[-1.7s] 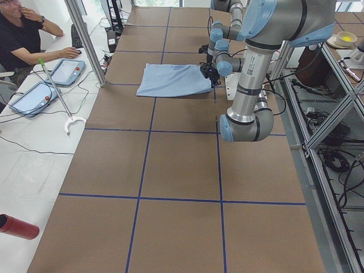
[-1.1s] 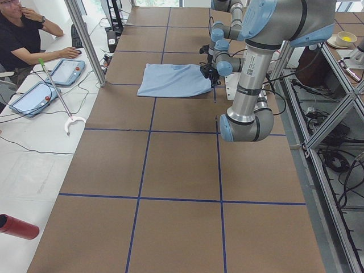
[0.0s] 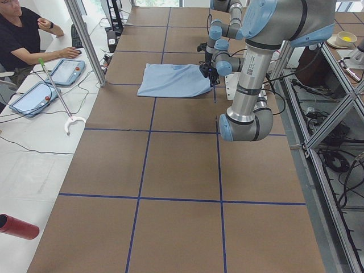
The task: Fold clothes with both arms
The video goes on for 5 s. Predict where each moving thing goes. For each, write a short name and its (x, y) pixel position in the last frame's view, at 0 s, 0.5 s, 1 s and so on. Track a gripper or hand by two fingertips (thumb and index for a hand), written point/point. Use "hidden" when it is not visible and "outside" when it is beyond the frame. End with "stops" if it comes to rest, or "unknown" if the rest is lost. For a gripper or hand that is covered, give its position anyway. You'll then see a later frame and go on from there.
light blue shirt: (173, 80) (173, 80) (173, 80) (173, 80) (174, 80) (175, 80) (175, 80) (180, 80) (185, 80) (189, 80) (184, 80)
hand on the left: (39, 20)/(38, 22) (31, 36)/(28, 39) outside outside outside outside outside outside outside outside outside
hand on the right: (75, 48)/(81, 51) (67, 44)/(72, 47) (52, 39)/(57, 41) (33, 32)/(38, 34) outside outside outside outside outside outside outside
robot's left gripper: (211, 87)/(211, 86) (211, 87)/(211, 86) (211, 86)/(211, 86) (211, 87)/(211, 86) (211, 87)/(211, 86) (211, 86)/(211, 86) (211, 85)/(211, 85) (213, 81)/(213, 81) (222, 77)/(222, 77) (225, 76)/(225, 75) (204, 73)/(204, 73)
robot's right gripper: (207, 73)/(207, 73) (206, 75)/(212, 71) (206, 76)/(214, 71) (206, 76)/(213, 71) (207, 76)/(211, 73) (208, 75)/(209, 74) (207, 73)/(208, 73) (209, 70)/(209, 70) (217, 65)/(218, 65) (218, 64)/(218, 63) (203, 63)/(204, 62)

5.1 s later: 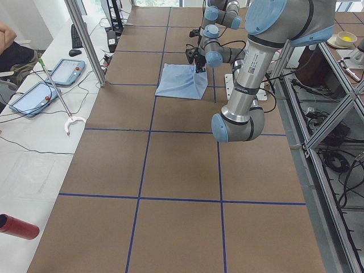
light blue shirt: (183, 80) (180, 80) (177, 80) (175, 80) stops
robot's left gripper: (197, 73)/(197, 72) (181, 77)/(181, 77) (168, 76)/(168, 76) (162, 79)/(162, 79) (154, 83)/(152, 77) (148, 86)/(146, 74) (154, 85)/(153, 72) (155, 83)/(154, 71) (156, 81)/(154, 68) (156, 79)/(155, 66) (156, 78)/(155, 65)
robot's right gripper: (198, 63)/(199, 63) (182, 66)/(182, 66) (172, 66)/(173, 66) (168, 67)/(169, 67) (154, 65)/(160, 63) (149, 62)/(158, 59) (162, 67)/(169, 61) (169, 72)/(174, 64) (168, 72)/(171, 63) (166, 70)/(168, 61) (162, 67)/(164, 58)

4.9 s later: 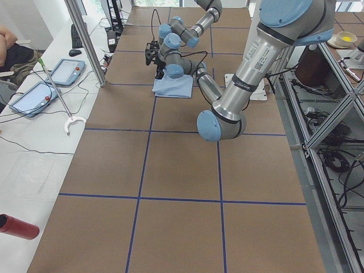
robot's left gripper: (156, 78)/(155, 65) (156, 78)/(155, 65) (152, 81)/(152, 68) (138, 95)/(141, 83) (127, 117)/(135, 105) (141, 143)/(152, 130) (151, 155)/(161, 140) (149, 187)/(156, 169) (150, 206)/(158, 186) (148, 206)/(156, 186) (148, 204)/(155, 184)
robot's right gripper: (164, 68)/(166, 59) (160, 64)/(162, 55) (153, 54)/(155, 45) (150, 26)/(151, 19) (159, 5)/(158, 0) outside outside (178, 2)/outside (180, 5)/(180, 2) (176, 5)/(176, 1) (173, 7)/(174, 3)

